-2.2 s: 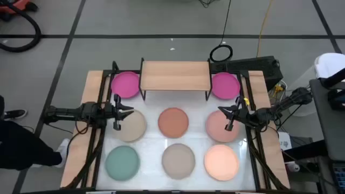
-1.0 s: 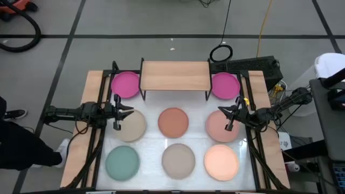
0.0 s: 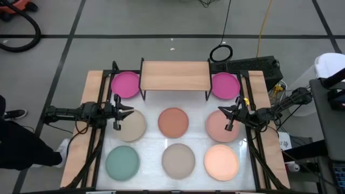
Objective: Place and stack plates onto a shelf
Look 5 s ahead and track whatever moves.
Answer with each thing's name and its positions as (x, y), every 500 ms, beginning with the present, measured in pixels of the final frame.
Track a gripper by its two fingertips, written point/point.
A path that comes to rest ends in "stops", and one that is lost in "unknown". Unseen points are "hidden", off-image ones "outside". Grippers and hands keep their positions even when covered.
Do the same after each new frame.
robot's right gripper: (218, 108)/(218, 108) (218, 108)/(218, 108) (218, 108)/(218, 108) (218, 108)/(218, 108) (218, 108)/(218, 108) (220, 106)/(220, 106) (218, 97)/(218, 97) (216, 90)/(216, 90) (218, 103)/(218, 103) (223, 99)/(223, 99) (222, 96)/(223, 96)

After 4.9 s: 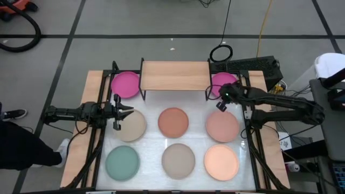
magenta plate: (225, 86) (225, 86) (225, 86) (230, 81) (234, 75) (225, 59) (202, 65) (195, 71) (200, 70) (201, 72) (201, 74)
robot's right gripper: (222, 95)/(222, 95) (218, 100)/(221, 95) (217, 99)/(220, 95) (219, 97)/(219, 96) (224, 88)/(224, 87) (219, 72)/(219, 72) (192, 87)/(192, 87) (194, 86)/(194, 86) (201, 85)/(201, 85) (206, 86)/(206, 86) (199, 88)/(199, 88)

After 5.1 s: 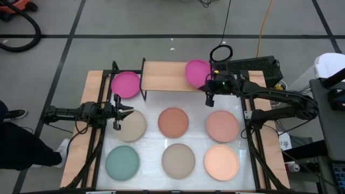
magenta plate: (201, 74) (193, 78) (195, 78) (195, 78) (195, 78) (195, 78) (196, 78) (197, 78) stops
robot's right gripper: (198, 88)/(198, 88) (193, 93)/(193, 93) (192, 92)/(192, 90) (199, 83)/(200, 80) (210, 80)/(210, 78) (213, 78)/(214, 76) (212, 75)/(213, 74) (209, 78)/(211, 75) (214, 75)/(215, 73) (204, 84)/(205, 81) (203, 93)/(203, 90)

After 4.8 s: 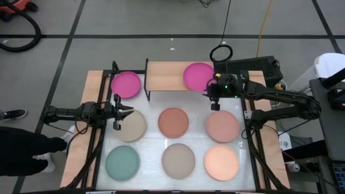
magenta plate: (199, 77) (199, 77) (198, 73) (196, 72) stops
robot's right gripper: (203, 94)/(203, 91) (201, 92)/(201, 89) (196, 88)/(196, 88) (194, 85)/(194, 85) (193, 87)/(193, 86) (195, 86)/(195, 84) (200, 87)/(201, 83) (209, 100)/(209, 97) (205, 110)/(205, 107) (209, 110)/(208, 107) (205, 109)/(205, 105)

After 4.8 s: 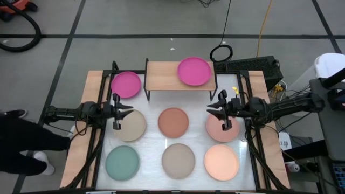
robot's left gripper: (133, 108)/(133, 111) (132, 104)/(132, 107) (135, 106)/(135, 109) (137, 99)/(138, 102) (132, 95)/(134, 97) (128, 91)/(132, 95) (129, 92)/(133, 97) (128, 93)/(131, 98) (127, 93)/(129, 95) (128, 92)/(128, 92) (135, 75)/(135, 75)
robot's right gripper: (207, 109)/(207, 106) (202, 109)/(202, 106) (199, 107)/(199, 104) (198, 107)/(198, 104) (200, 99)/(201, 96) (203, 90)/(206, 87) (207, 84)/(209, 81) (204, 87)/(206, 84) (199, 95)/(200, 92) stops

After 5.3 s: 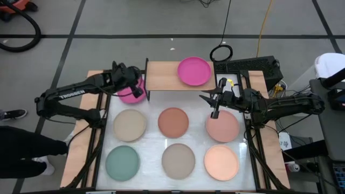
magenta plate: (132, 90) (132, 90) (132, 90) (132, 90) (132, 90) (131, 89) (130, 87) (127, 78) (140, 51) (173, 59) (194, 66)
robot's left gripper: (139, 78)/(139, 78) (133, 95)/(134, 97) (136, 99)/(138, 102) (138, 97)/(140, 100) (137, 96)/(140, 100) (134, 96)/(137, 102) (134, 99)/(134, 99) (132, 89)/(132, 89) (145, 67)/(145, 67) (175, 74)/(175, 75) (190, 79)/(190, 80)
robot's right gripper: (200, 94)/(201, 91) (199, 95)/(200, 92) (199, 95)/(200, 91) (199, 95)/(200, 92) (199, 96)/(200, 92) (199, 96)/(200, 92) (199, 96)/(200, 92) (199, 96)/(200, 92) (201, 92)/(202, 89) (205, 93)/(206, 90) (213, 96)/(213, 92)

